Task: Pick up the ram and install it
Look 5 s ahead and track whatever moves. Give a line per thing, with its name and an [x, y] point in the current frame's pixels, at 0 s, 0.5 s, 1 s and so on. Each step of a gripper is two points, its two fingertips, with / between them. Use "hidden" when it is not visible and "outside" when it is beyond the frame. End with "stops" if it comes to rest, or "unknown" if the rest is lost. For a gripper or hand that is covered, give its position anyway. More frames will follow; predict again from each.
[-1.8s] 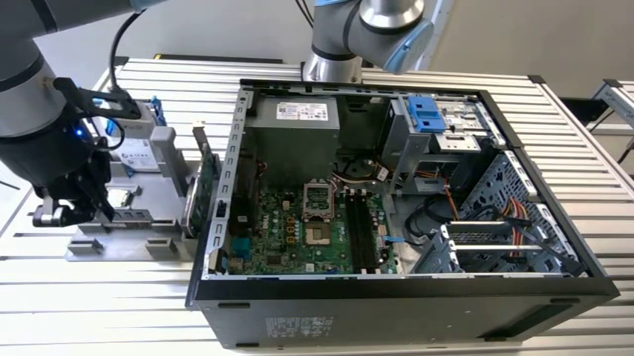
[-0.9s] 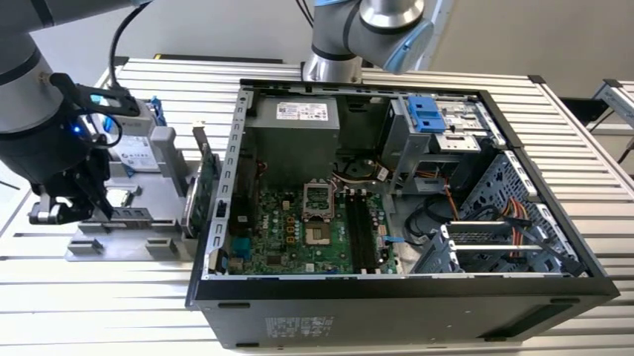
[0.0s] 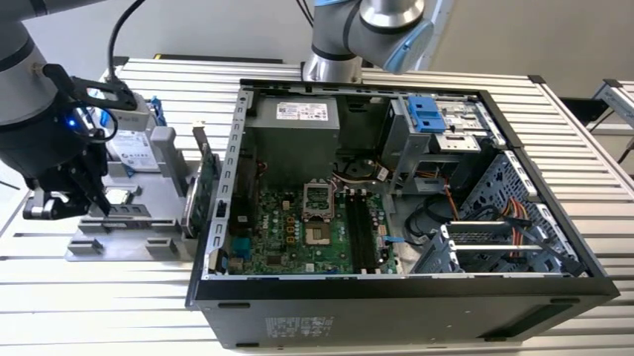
RAM stick: [100, 210] [98, 207] [95, 205] [93, 202] [91, 200] [89, 197] [86, 195] [84, 192] [81, 189] [77, 185] [75, 182]
gripper: [102, 212]/[102, 212] [100, 209]/[100, 209] [98, 207]/[98, 207] [97, 204]/[97, 204] [95, 202]/[95, 202] [93, 200]/[93, 200] [91, 197]/[91, 197] [89, 194]/[89, 194] [86, 191]/[86, 191] [84, 188]/[84, 188] [82, 185]/[82, 185]

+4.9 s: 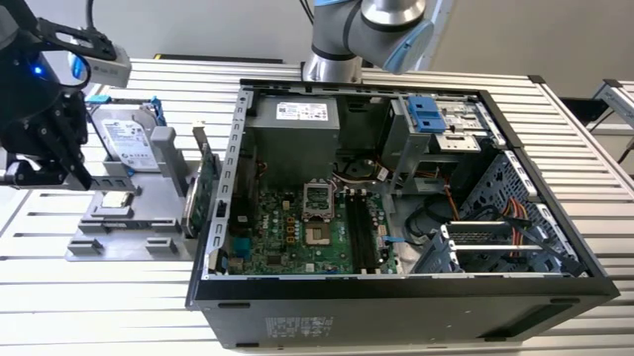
RAM stick: [75, 183] [72, 179] [69, 175] [66, 171] [63, 169] [60, 165] [57, 162] [54, 158] stops
gripper: [82, 185]/[82, 185] [79, 182]/[79, 182] [76, 178]/[76, 178] [74, 174]/[74, 174] [71, 171]/[71, 171] [69, 168]/[69, 168] [65, 164]/[65, 164] [62, 160]/[62, 160] stops

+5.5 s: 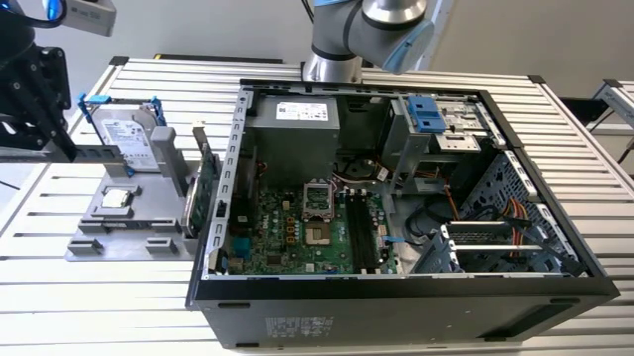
RAM stick: [55, 154] [60, 154] [65, 154] [69, 154] [73, 154] [78, 154] [82, 154] [86, 154] [90, 154] [94, 154] [98, 154]
gripper: [66, 157]/[66, 157] [70, 157]/[70, 157] [74, 157]/[74, 157] [78, 157]/[78, 157] [83, 157]/[83, 157] [86, 157]/[86, 157] [92, 157]/[92, 157] [97, 157]/[97, 157] [101, 157]/[101, 157] [105, 157]/[105, 157] [108, 157]/[108, 157]

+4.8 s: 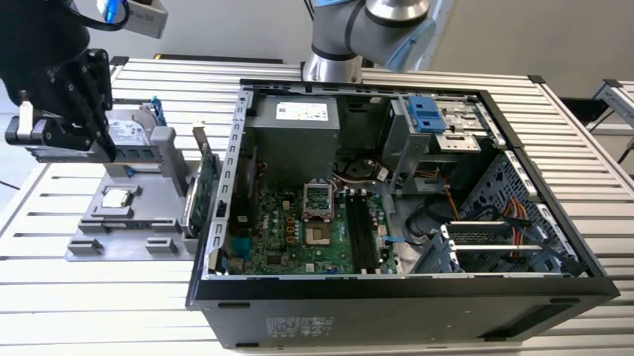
RAM stick: [96, 154] [101, 154] [105, 154] [110, 154] [115, 154] [120, 154] [126, 154] [132, 154] [136, 154] [141, 155] [147, 155]
gripper: [107, 157]/[107, 157] [111, 157]/[111, 157] [115, 157]/[115, 157] [120, 157]/[120, 157] [125, 157]/[125, 157] [131, 157]/[131, 158] [137, 158]/[137, 158] [143, 158]/[143, 158] [148, 158]/[148, 158] [153, 158]/[153, 158] [159, 158]/[159, 158]

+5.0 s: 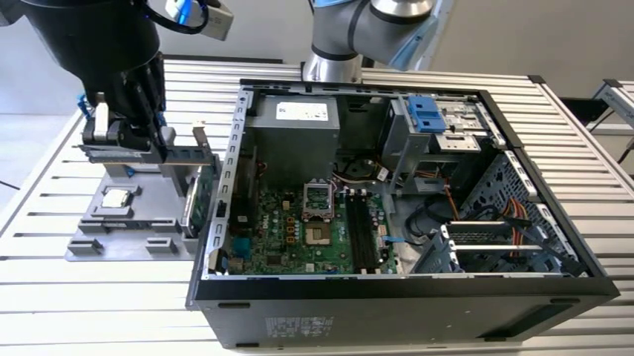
RAM stick: [147, 155] [153, 155] [159, 155] [164, 155] [170, 155] [175, 155] [180, 155] [185, 155] [191, 155] [196, 155] [201, 155]
gripper: [159, 158]/[159, 158] [164, 158]/[164, 158] [170, 158]/[170, 158] [175, 158]/[175, 158] [181, 158]/[181, 158] [186, 158]/[186, 158] [192, 158]/[192, 158] [197, 158]/[197, 158] [203, 158]/[203, 158] [208, 158]/[208, 158] [213, 158]/[213, 158]

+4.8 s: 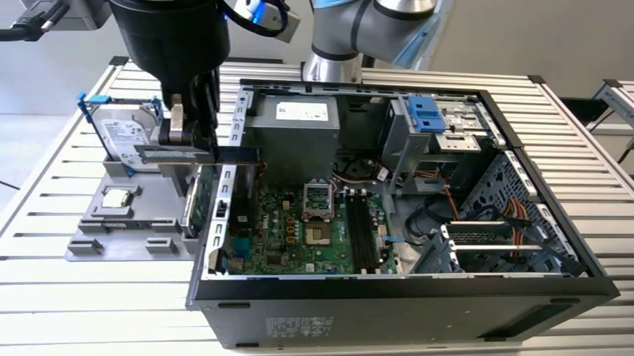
RAM stick: [199, 155] [205, 155] [211, 155] [216, 155] [222, 155] [228, 155] [233, 155] [238, 155] [244, 155] [249, 155] [254, 155]
gripper: [211, 158]/[211, 158] [216, 158]/[216, 158] [222, 158]/[222, 158] [227, 158]/[227, 158] [232, 158]/[232, 158] [238, 158]/[238, 158] [243, 158]/[243, 158] [248, 158]/[248, 158] [253, 158]/[253, 158] [258, 158]/[258, 158] [263, 158]/[263, 158]

